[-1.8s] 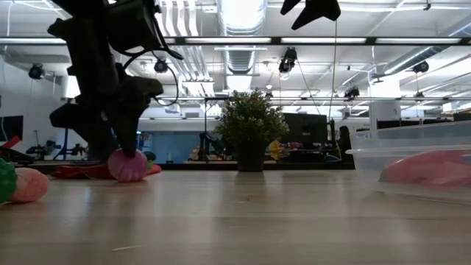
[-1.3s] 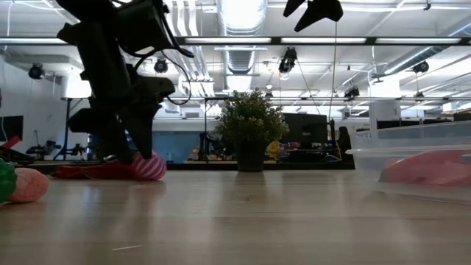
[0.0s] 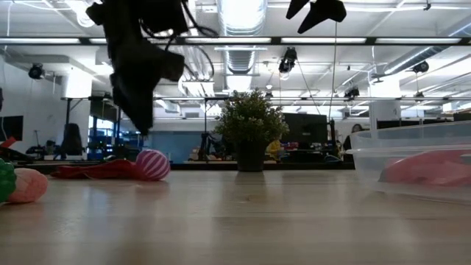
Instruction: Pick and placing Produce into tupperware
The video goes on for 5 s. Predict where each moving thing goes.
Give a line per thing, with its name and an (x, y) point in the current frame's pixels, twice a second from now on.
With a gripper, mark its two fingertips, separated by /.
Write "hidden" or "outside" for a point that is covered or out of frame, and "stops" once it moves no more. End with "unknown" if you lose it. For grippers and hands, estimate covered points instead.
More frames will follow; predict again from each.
purple striped toy onion: (152, 165) (152, 165) (139, 166) (134, 166) (129, 166) (141, 144) (179, 107) (270, 67) (360, 53) (403, 138) (411, 159)
robot's left gripper: (145, 135)/(149, 129) (161, 145)/(165, 143) (147, 158)/(151, 159) (135, 166)/(136, 168) (125, 172)/(127, 176) (128, 169)/(129, 172) (176, 106)/(182, 99) (267, 80)/(276, 67) (359, 55)/(374, 31) (381, 91)/(406, 61) (269, 123)/(277, 122)
robot's right gripper: (289, 21)/(298, 33) (289, 21)/(299, 33) (289, 21)/(299, 33) (289, 21)/(299, 33) (289, 21)/(299, 33) (290, 21)/(300, 33) (294, 24)/(304, 36) (322, 2)/(333, 14) outside/(365, 10) (350, 8)/(364, 18) (349, 10)/(363, 19)

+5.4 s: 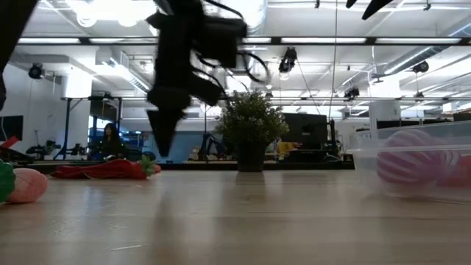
red toy strawberry: (141, 169) (141, 169) (141, 169) (144, 167) (148, 166) (260, 38) (332, 58) (377, 98) (380, 167) (386, 167) (386, 167)
robot's left gripper: (166, 148)/(164, 154) (141, 119)/(133, 114) (151, 153)/(136, 157) (146, 166)/(136, 169) (155, 161)/(149, 163) (259, 42)/(260, 35) (346, 42)/(349, 31) (369, 95)/(373, 82) (386, 94)/(398, 71) (228, 101)/(219, 96) (110, 72)/(115, 56)
robot's right gripper: (349, 10)/(363, 19) (348, 10)/(361, 19) (348, 10)/(361, 19) (349, 15)/(362, 23) (349, 15)/(362, 23) (349, 15)/(362, 23) (350, 13)/(364, 23) (353, 14)/(367, 23) (353, 15)/(367, 24) (356, 17)/(370, 26) (356, 17)/(369, 26)

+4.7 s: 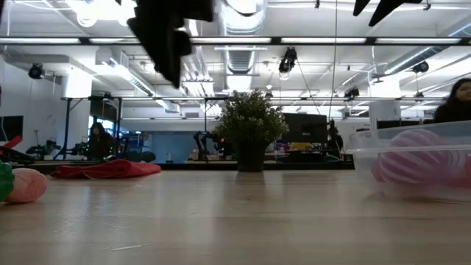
pink plush fruit: (26, 185) (26, 185) (26, 185) (26, 185) (26, 185) (56, 161) (150, 123) (273, 86) (351, 89) (366, 142) (379, 169)
robot's left gripper: (176, 87)/(169, 79) (83, 86)/(97, 73) (21, 130)/(49, 126) (8, 162)/(39, 160) (1, 196)/(32, 199) (14, 198)/(25, 199) (205, 96)/(212, 88) (314, 63)/(319, 53) (354, 104)/(356, 93) (382, 98)/(388, 84) (315, 123)/(322, 104)

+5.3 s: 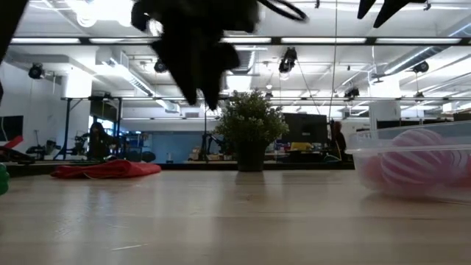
orange toy carrot with green top: (0, 180) (0, 180) (0, 180) (1, 182) (13, 180) (119, 128) (246, 62) (352, 20) (370, 66) (387, 112) (401, 149)
robot's left gripper: (212, 111)/(195, 106) (61, 70)/(25, 52) outside outside outside (45, 177)/(9, 179) (223, 58)/(219, 48) (356, 43)/(361, 25) (396, 105)/(408, 86) (389, 132)/(411, 109) (305, 53)/(310, 24)
robot's right gripper: (361, 20)/(375, 27) (360, 21)/(374, 28) (354, 27)/(368, 32) (353, 30)/(366, 36) (353, 30)/(367, 35) (354, 29)/(368, 35) (354, 29)/(368, 35) (357, 26)/(370, 32) (360, 22)/(374, 29) (360, 22)/(374, 29) (353, 17)/(365, 26)

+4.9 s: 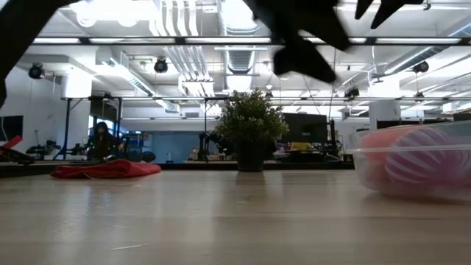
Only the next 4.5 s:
robot's left gripper: (333, 81)/(346, 51) outside outside outside (112, 23)/outside (111, 72)/(105, 46) (107, 104)/(102, 86) (108, 111)/(104, 94) stops
robot's right gripper: (359, 21)/(373, 29) outside outside outside outside outside/(380, 23) (378, 59)/(375, 74) (388, 75)/(380, 87) (422, 34)/(394, 59) (465, 24)/(418, 48)

